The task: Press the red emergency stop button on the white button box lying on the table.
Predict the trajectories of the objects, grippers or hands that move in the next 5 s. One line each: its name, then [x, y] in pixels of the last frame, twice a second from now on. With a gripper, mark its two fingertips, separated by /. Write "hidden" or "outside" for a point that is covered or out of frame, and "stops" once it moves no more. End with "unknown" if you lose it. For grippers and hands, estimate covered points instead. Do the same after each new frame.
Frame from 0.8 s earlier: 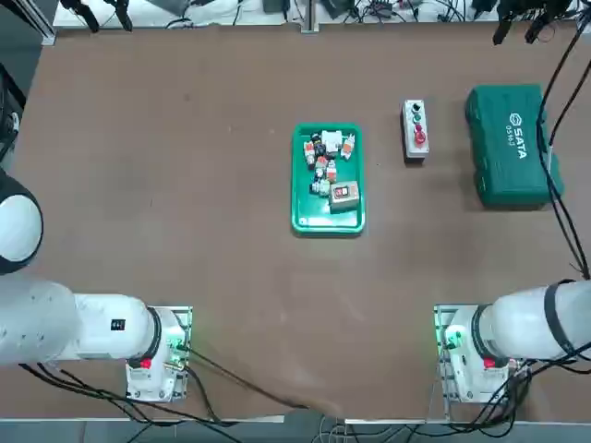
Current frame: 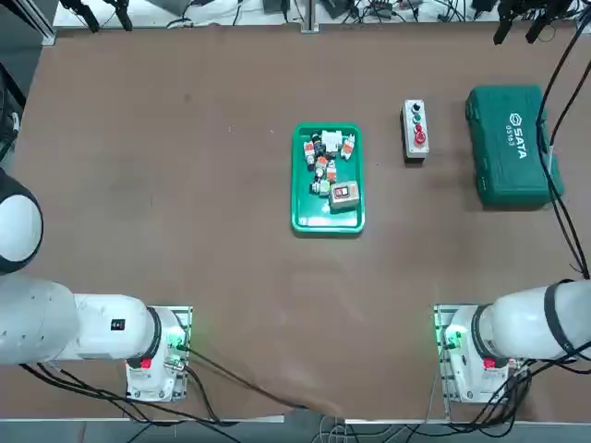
right gripper: [497, 42]/[530, 42] [495, 44]/[528, 43] [494, 46]/[526, 45] [497, 59]/[512, 58] [500, 61]/[508, 61] [468, 79]/[476, 79] [447, 97]/[453, 97] [432, 118]/[439, 118] [427, 124]/[432, 125] [422, 131]/[428, 131] [419, 137]/[425, 137]

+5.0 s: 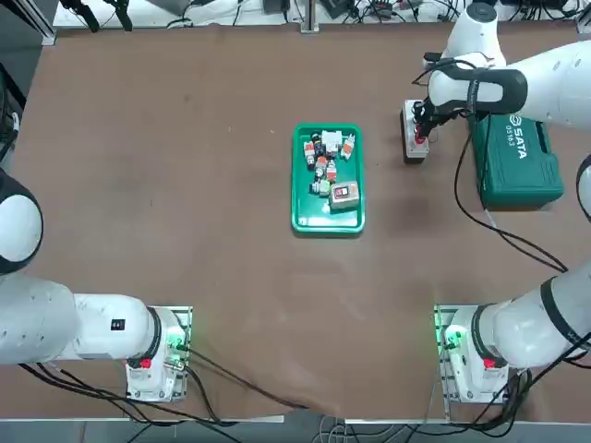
right gripper: [419, 137]/[425, 137] [419, 139]/[424, 139] [418, 141]/[424, 141] [418, 142]/[424, 142] [418, 142]/[424, 142] [418, 142]/[423, 142] [418, 140]/[423, 140] [419, 136]/[424, 136] [420, 131]/[425, 131] [429, 112]/[439, 113] [448, 78]/[465, 81]

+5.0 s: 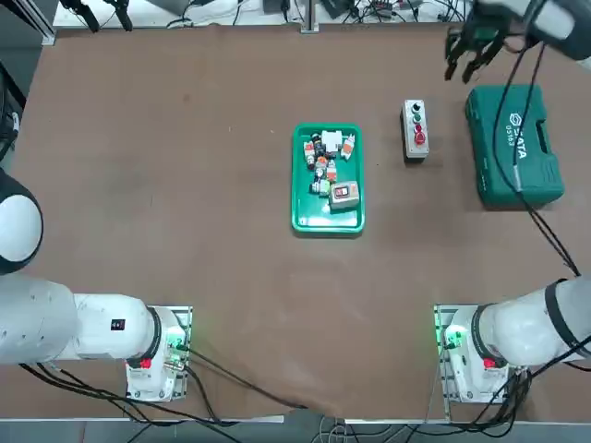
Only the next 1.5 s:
right gripper: [448, 78]/[465, 81] [475, 64]/[499, 66] [502, 50]/[533, 52] [515, 43]/[549, 44]

